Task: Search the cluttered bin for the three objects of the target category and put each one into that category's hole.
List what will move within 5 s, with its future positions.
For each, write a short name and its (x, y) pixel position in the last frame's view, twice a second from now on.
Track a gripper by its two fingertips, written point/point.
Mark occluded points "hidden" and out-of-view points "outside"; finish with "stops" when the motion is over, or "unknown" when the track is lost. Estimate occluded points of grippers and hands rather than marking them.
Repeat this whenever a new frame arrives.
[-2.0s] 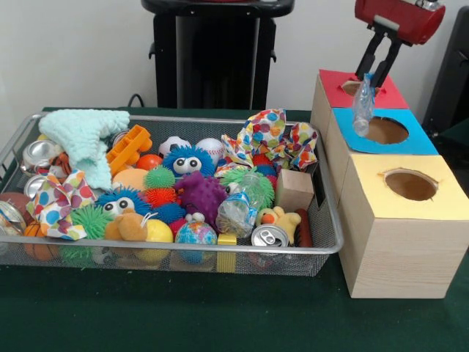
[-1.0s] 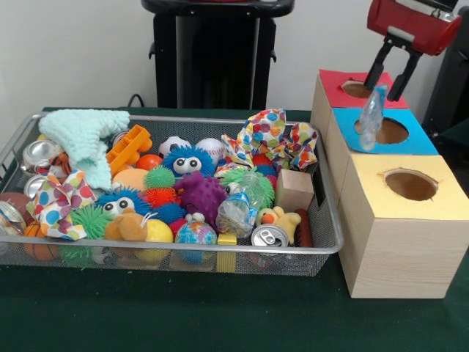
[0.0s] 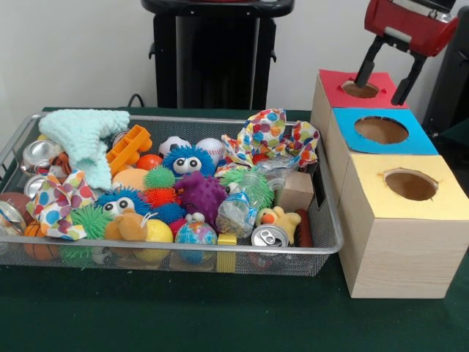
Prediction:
gripper: (385, 99)/(358, 86) (360, 97)/(334, 83) (287, 83)/(265, 70) (278, 95)/(256, 83) (269, 110)/(250, 98) (273, 116)/(254, 104) (323, 115)/(301, 105) (283, 130)/(264, 118) (255, 147)/(238, 134) (265, 155)/(248, 142) (277, 172)/(259, 159)

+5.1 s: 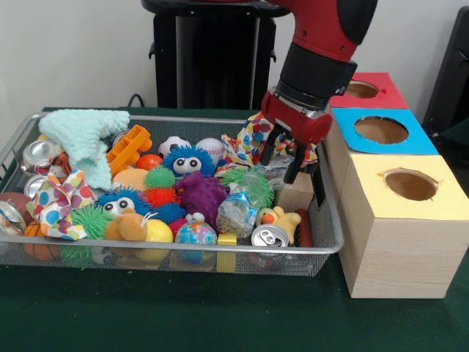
gripper: (279, 176)/(262, 162) (293, 186)/(274, 173) (294, 188)/(275, 174) (292, 187)/(274, 173) (286, 181)/(269, 166) (276, 163)/(261, 147) (282, 159)/(266, 143) (294, 166)/(276, 151) (295, 179)/(276, 165) (287, 185)/(270, 170) (289, 184)/(272, 170)

